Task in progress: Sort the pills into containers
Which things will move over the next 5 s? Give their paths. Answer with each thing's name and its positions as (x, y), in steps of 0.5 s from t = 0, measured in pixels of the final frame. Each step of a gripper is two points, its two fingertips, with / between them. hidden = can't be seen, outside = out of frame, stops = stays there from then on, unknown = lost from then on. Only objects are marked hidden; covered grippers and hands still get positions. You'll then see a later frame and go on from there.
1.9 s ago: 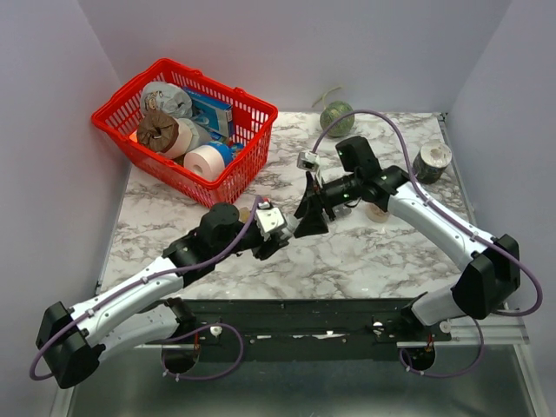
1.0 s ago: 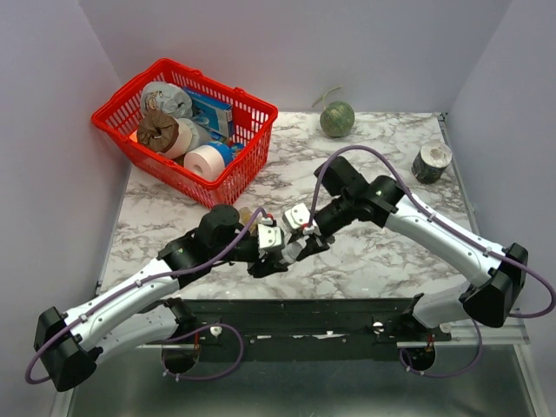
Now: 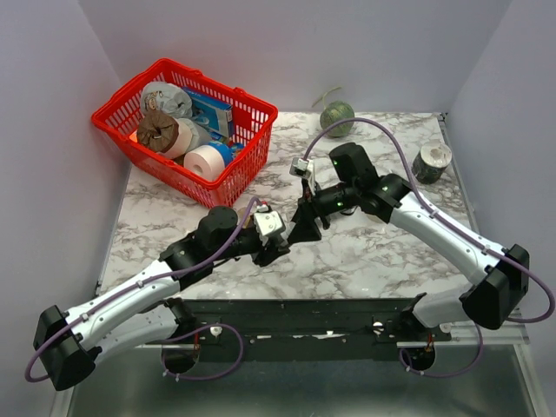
white pill bottle: (280, 239) (283, 252) (283, 253) (282, 254) (278, 249) (277, 246) (275, 242) (276, 251) (278, 256) (278, 253) (276, 247)
white bottle cap: (290, 233) (293, 246) (294, 247) (291, 248) (286, 244) (285, 240) (284, 236) (285, 245) (287, 252) (287, 247) (285, 240)
robot's left gripper: (284, 234)/(291, 250) (284, 245)/(288, 262) (285, 250)/(287, 268) (285, 252)/(288, 269) (281, 244)/(287, 260) (280, 239)/(288, 254) (280, 238)/(287, 253) (281, 249)/(285, 267) (283, 254)/(285, 272) (283, 248)/(287, 265) (284, 239)/(290, 255)
robot's right gripper: (288, 240)/(291, 224) (292, 251)/(287, 240) (293, 256)/(285, 243) (295, 266)/(282, 243) (288, 243)/(291, 218) (281, 241)/(288, 227) (281, 236)/(283, 227) (289, 254)/(280, 242) (293, 265)/(279, 247) (287, 255)/(279, 220) (283, 242)/(287, 223)

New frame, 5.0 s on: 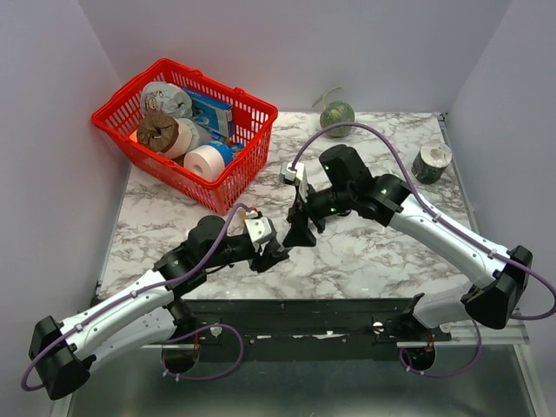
white pill bottle: (276, 247) (276, 249) (274, 252) (270, 227) (261, 197) (252, 186) (252, 190) (255, 202) (261, 216) (270, 231) (278, 234)
white bottle cap: (285, 240) (286, 242) (293, 235) hidden hidden hidden hidden hidden hidden hidden (354, 238)
robot's left gripper: (284, 239)/(290, 255) (282, 238)/(288, 255) (280, 251)/(282, 269) (274, 233)/(281, 251) (249, 177)/(253, 203) (266, 185)/(264, 207) (223, 151)/(240, 165) (261, 190)/(266, 211) (264, 212)/(270, 229) (276, 234)/(282, 250) (272, 246)/(279, 259)
robot's right gripper: (283, 244)/(287, 221) (282, 240)/(283, 229) (284, 247)/(275, 232) (338, 259)/(342, 249) (343, 253)/(348, 243) (344, 245)/(349, 236) (345, 243)/(351, 234) (346, 242)/(351, 234) (350, 240)/(357, 232) (345, 246)/(360, 226) (339, 218)/(350, 191)

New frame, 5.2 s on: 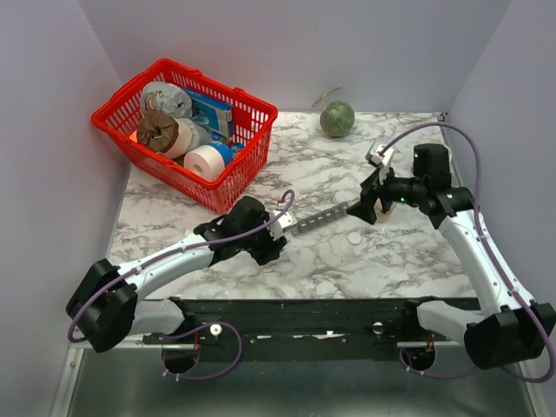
robot's left gripper: (273, 244)/(280, 257) (281, 234)/(287, 247) (279, 231)/(285, 244) (277, 230)/(283, 242) (276, 229)/(282, 242) (277, 228)/(282, 242) (277, 226)/(281, 240) stops
robot's right gripper: (348, 209)/(361, 185) (365, 189)/(387, 172) stops

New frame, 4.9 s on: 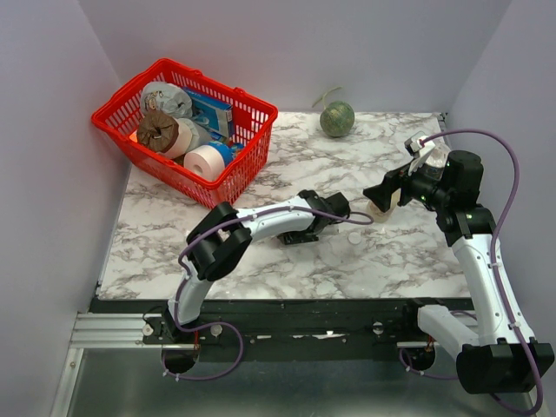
robot's left gripper: (278, 223)/(280, 238) (280, 222)/(280, 237) (280, 221)/(280, 236) (279, 222)/(279, 237) (279, 222)/(280, 237) (275, 219)/(279, 234) (277, 213)/(288, 229) (259, 213)/(266, 236) (277, 213)/(285, 227) (276, 230)/(282, 242) (275, 232)/(281, 245)

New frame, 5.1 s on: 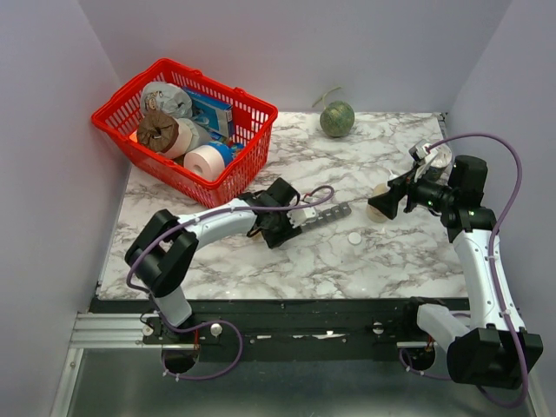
white pill bottle: hidden (277, 233) hidden hidden hidden hidden hidden hidden (269, 248) stops
robot's left gripper: (275, 232)/(281, 245) (275, 228)/(280, 242) (276, 226)/(280, 240) (277, 223)/(280, 237) (276, 223)/(278, 238) (277, 223)/(279, 238) (276, 222)/(279, 237) (272, 228)/(281, 242) (271, 240)/(279, 258) (274, 243)/(282, 260) (275, 244)/(283, 261)
robot's right gripper: (370, 199)/(388, 183) (370, 199)/(388, 183) (370, 199)/(388, 183) (370, 199)/(388, 183) (370, 199)/(388, 183) (370, 199)/(388, 183) (370, 199)/(388, 182) (368, 216)/(381, 189) (356, 254)/(351, 223) (358, 249)/(354, 226) (356, 249)/(353, 231)

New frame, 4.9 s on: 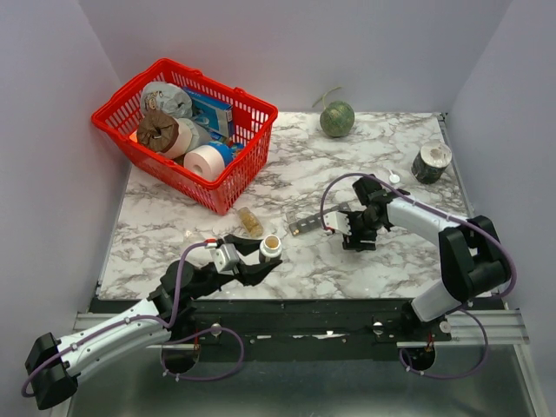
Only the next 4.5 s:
white pill bottle: (270, 249) (274, 254) (282, 259) (291, 264) (296, 267) (296, 266) (295, 268) (295, 268) (294, 269) (292, 265)
robot's left gripper: (275, 244)/(282, 260) (277, 247)/(284, 264) (295, 262)/(300, 278) (300, 262)/(304, 279) (301, 264)/(305, 280) (300, 264)/(304, 281) (299, 264)/(303, 281) (298, 266)/(302, 282) (297, 266)/(301, 283) (296, 261)/(301, 278)
robot's right gripper: (357, 250)/(353, 230) (352, 244)/(351, 237) (325, 242)/(320, 231) (312, 258)/(306, 247) (308, 266)/(300, 255) (307, 262)/(301, 251) (306, 265)/(300, 254) stops

